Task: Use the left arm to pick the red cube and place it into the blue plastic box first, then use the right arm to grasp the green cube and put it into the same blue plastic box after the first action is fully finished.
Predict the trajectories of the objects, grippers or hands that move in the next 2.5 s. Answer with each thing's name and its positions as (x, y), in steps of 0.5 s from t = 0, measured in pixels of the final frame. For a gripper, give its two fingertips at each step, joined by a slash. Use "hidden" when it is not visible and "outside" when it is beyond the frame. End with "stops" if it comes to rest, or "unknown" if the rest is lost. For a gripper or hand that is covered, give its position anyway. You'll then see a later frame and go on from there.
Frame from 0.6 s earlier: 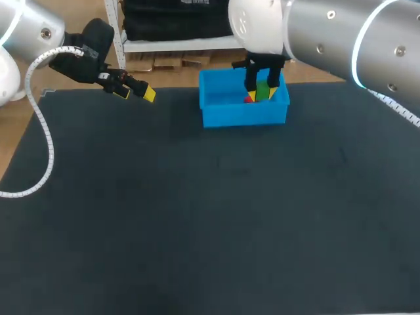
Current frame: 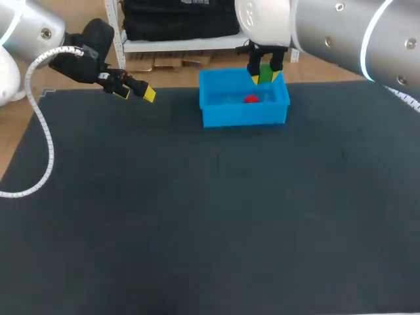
green cube: (265, 73) (260, 65) (253, 55) (250, 57) hidden hidden
robot's right gripper: (258, 84)/(270, 81) (252, 75)/(264, 73) (245, 64)/(257, 61) (242, 65)/(253, 62) (241, 66)/(252, 63) (242, 75)/(252, 72)

